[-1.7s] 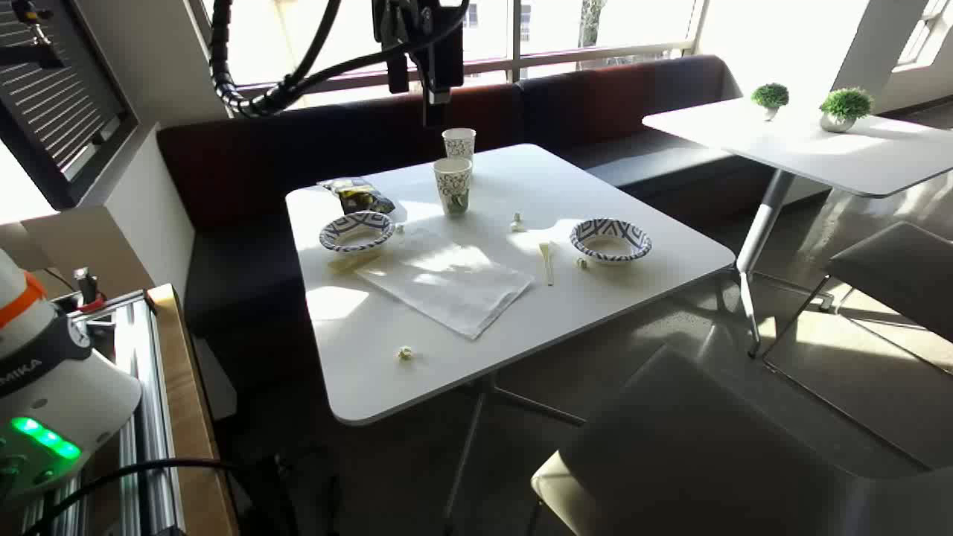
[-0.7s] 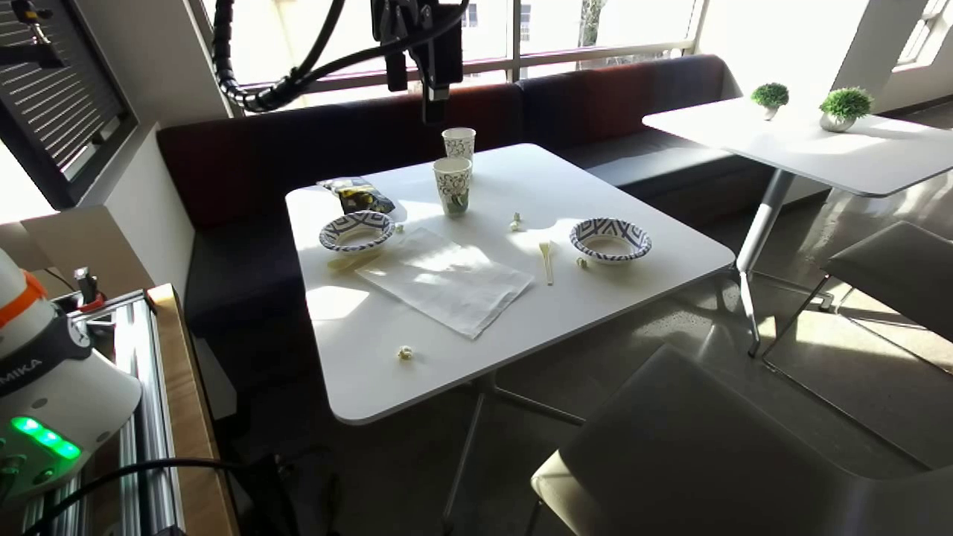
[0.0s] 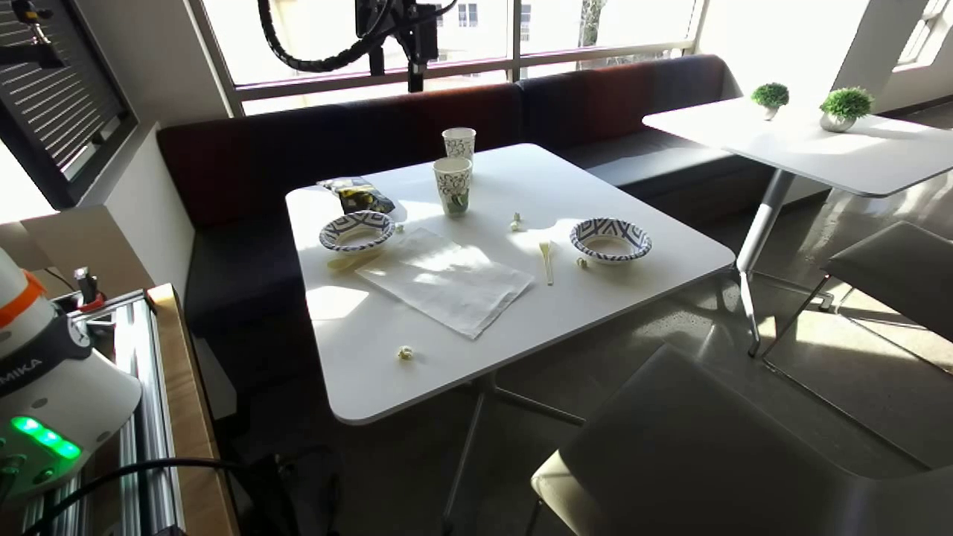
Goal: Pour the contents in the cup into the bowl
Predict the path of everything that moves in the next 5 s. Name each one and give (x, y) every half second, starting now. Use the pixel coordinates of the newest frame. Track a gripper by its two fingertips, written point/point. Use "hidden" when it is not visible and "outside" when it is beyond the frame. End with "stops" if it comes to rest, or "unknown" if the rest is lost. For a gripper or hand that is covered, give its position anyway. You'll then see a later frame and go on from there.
patterned paper cup: (453, 186) (453, 186) (453, 186) (453, 186) (453, 186) (453, 186) (453, 186) (453, 186) (441, 172) (407, 150) (371, 148)
gripper: (417, 93)/(380, 78) (423, 96)/(391, 88) (438, 117)/(406, 109) (437, 118)/(406, 111) (438, 135)/(409, 130) (450, 152)/(422, 146) (451, 165)/(429, 159) (446, 170)/(440, 169) (435, 160)/(434, 160) (401, 126)/(400, 126) (357, 125)/(356, 123)

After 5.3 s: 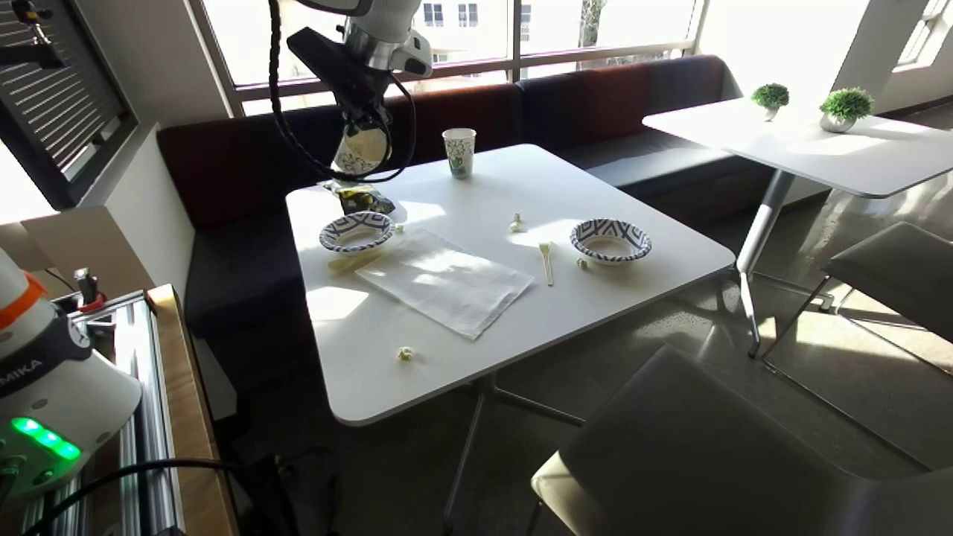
patterned paper cup: (359, 153) (340, 159) (325, 161) (312, 163) (307, 164) (313, 168) (319, 161) (317, 156) (312, 151) (307, 145) (307, 139)
white paper napkin: (445, 280) (445, 280) (445, 280) (445, 280) (445, 280) (445, 280) (441, 280) (434, 278) (429, 279) stops
gripper: (352, 135)/(350, 134) (329, 140)/(327, 138) (317, 145)/(316, 143) (316, 140)/(315, 138) (315, 150)/(313, 148) (323, 159)/(322, 157) (329, 155)/(328, 153) (330, 151)/(329, 149) (327, 147)/(326, 145) stops

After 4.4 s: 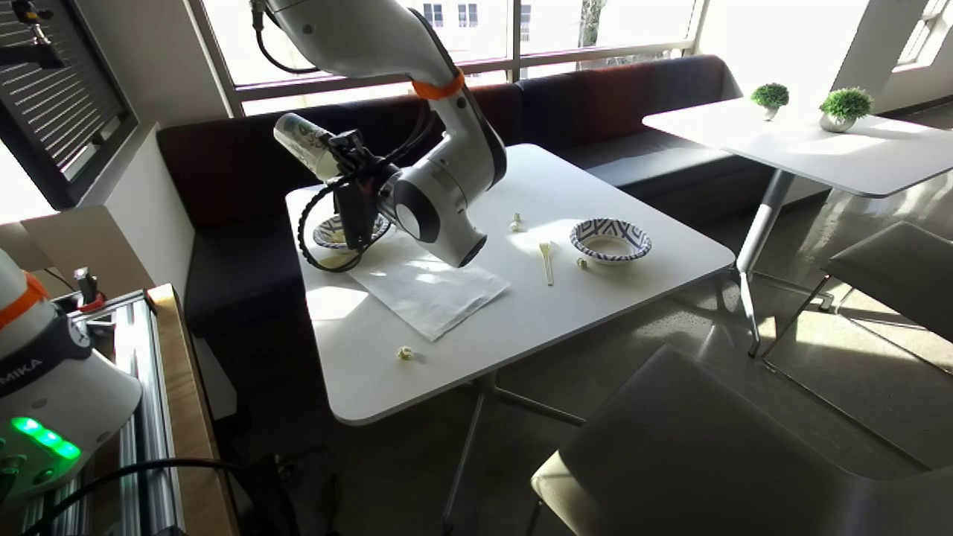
patterned paper cup: (307, 146) (307, 140) (307, 134) (304, 121) (313, 106) (348, 126) (377, 157) (401, 170) (436, 172) (470, 175) (486, 182)
gripper: (322, 141)/(322, 139) (323, 141)/(322, 139) (328, 144)/(327, 142) (320, 108)/(319, 106) (323, 88)/(323, 85) (357, 100)/(356, 97) (382, 140)/(380, 138) (389, 145)/(387, 143) (434, 150)/(432, 149) (457, 157)/(455, 156) (470, 167)/(468, 167)

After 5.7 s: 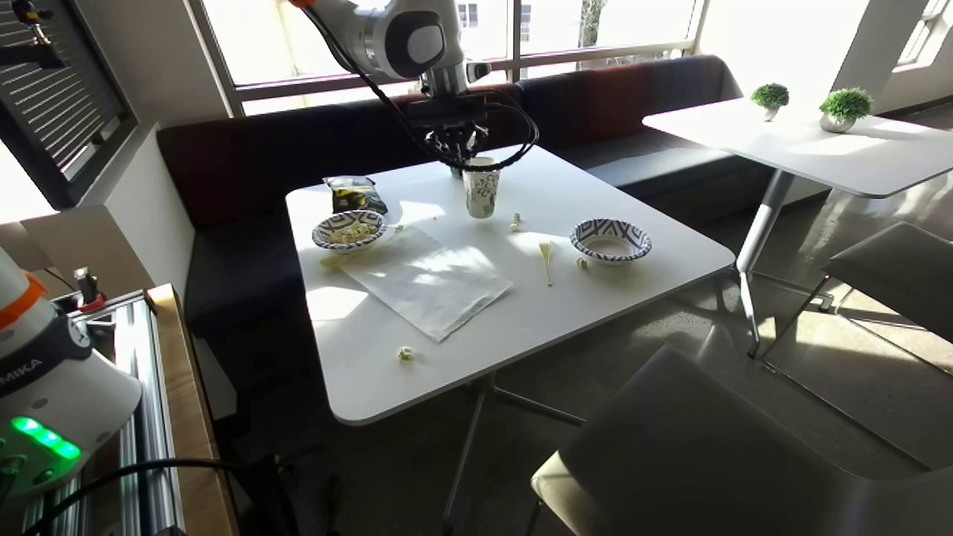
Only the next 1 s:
gripper: (465, 174)/(464, 175) (476, 177)/(461, 180) (466, 138)/(425, 138)

